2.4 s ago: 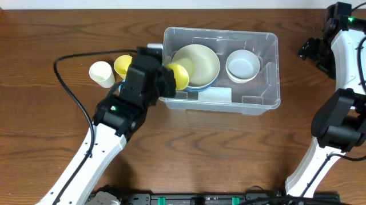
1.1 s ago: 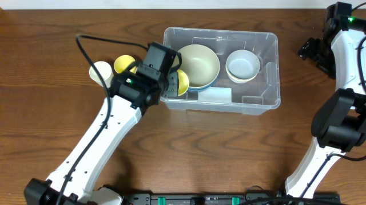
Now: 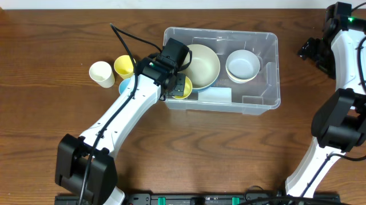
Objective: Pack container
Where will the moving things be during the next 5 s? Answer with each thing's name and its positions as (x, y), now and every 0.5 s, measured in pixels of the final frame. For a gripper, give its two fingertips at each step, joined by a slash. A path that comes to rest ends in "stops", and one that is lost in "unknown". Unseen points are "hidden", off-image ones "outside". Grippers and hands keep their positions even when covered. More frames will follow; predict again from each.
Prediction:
robot's left gripper: (169, 86)/(170, 86) (165, 93)/(166, 93) (166, 91)/(167, 92) (162, 90)/(163, 90) (165, 90)/(166, 90) (168, 88)/(169, 88) (167, 92)/(168, 92) (167, 90)/(169, 90) (167, 87)/(171, 88) (152, 56)/(165, 57) (106, 72)/(119, 67)

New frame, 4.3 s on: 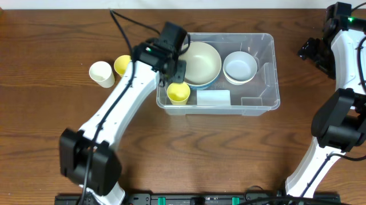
blue cup: hidden (131, 91) (131, 91) (131, 91) (131, 91) (132, 91) (134, 95) (128, 87) (141, 78) (165, 84) (172, 86)
robot's left gripper: (165, 71)/(177, 73) (119, 59)/(132, 56) (108, 83)/(120, 77) (114, 96)/(125, 90) (118, 100)/(128, 94) (119, 102)/(129, 96) (124, 101)/(125, 101) (117, 96)/(117, 95) (124, 82)/(125, 81) (157, 86)/(157, 86) (161, 85)/(162, 85)

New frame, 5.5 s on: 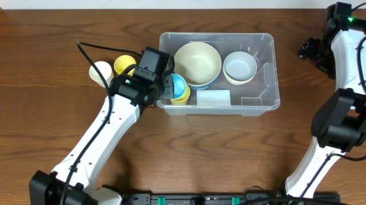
cream cup: (102, 74) (102, 74) (102, 74) (102, 74) (102, 74) (98, 71) (94, 68) (88, 61) (136, 59) (168, 74) (173, 80)
robot's left gripper: (162, 87)/(163, 87) (157, 86)/(169, 85) (100, 62)/(123, 53) (72, 70)/(96, 53) (79, 83)/(99, 66) (87, 92)/(106, 77) (97, 84)/(97, 84) (76, 67)/(76, 66) (132, 62)/(133, 62) (159, 78)/(159, 78) (161, 82)/(161, 82)

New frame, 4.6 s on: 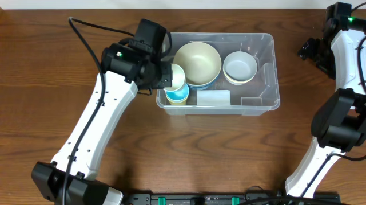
cream cup: (172, 77) (174, 80) (175, 84) (177, 88) stops
yellow cup: hidden hidden hidden hidden (125, 68) (125, 68) (125, 68) (126, 69) (124, 69) (125, 50) (181, 65)
robot's left gripper: (160, 80)/(161, 80) (161, 82)/(162, 82) (164, 84)/(165, 84) (154, 82)/(174, 82) (110, 57)/(138, 48) (107, 71)/(131, 61) (105, 77)/(127, 66) (112, 81)/(125, 74) (115, 77)/(116, 76) (108, 51)/(109, 51) (179, 67)/(179, 67)

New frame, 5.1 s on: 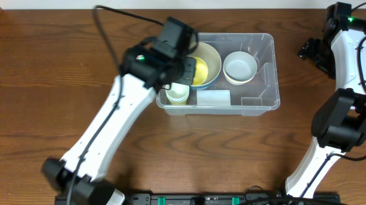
yellow cup: (194, 71) (208, 81) (207, 87) (206, 93) (205, 96) stops
pink cup: hidden (147, 76) (147, 76) (147, 76) (147, 76) hidden (147, 76) (147, 76) (145, 76) (142, 76) (159, 78)
robot's left gripper: (185, 71)/(185, 71) (196, 80)/(197, 80) (196, 88)/(197, 88) (195, 89)/(197, 90) (192, 86)/(197, 88) (160, 47)/(185, 51) (105, 60)/(131, 53) (109, 75)/(132, 69) (118, 77)/(140, 71) (128, 83)/(136, 80) (125, 69)/(125, 69)

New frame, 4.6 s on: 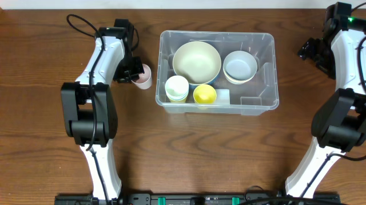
yellow cup: (205, 96) (205, 96) (205, 96) (205, 96) (206, 97) (210, 95) (213, 94) stops
pink cup: (141, 76) (163, 78) (185, 80) (202, 80) (207, 88) (212, 92) (214, 91) stops
robot's left gripper: (132, 81)/(133, 81) (120, 60)/(120, 60) (169, 67)/(169, 67) (192, 77)/(193, 78) (193, 81)/(196, 82) (189, 80)/(200, 84) (147, 74)/(168, 78) (79, 92)/(108, 85) (66, 155)/(100, 145) (74, 178)/(105, 164) (72, 163)/(104, 152)

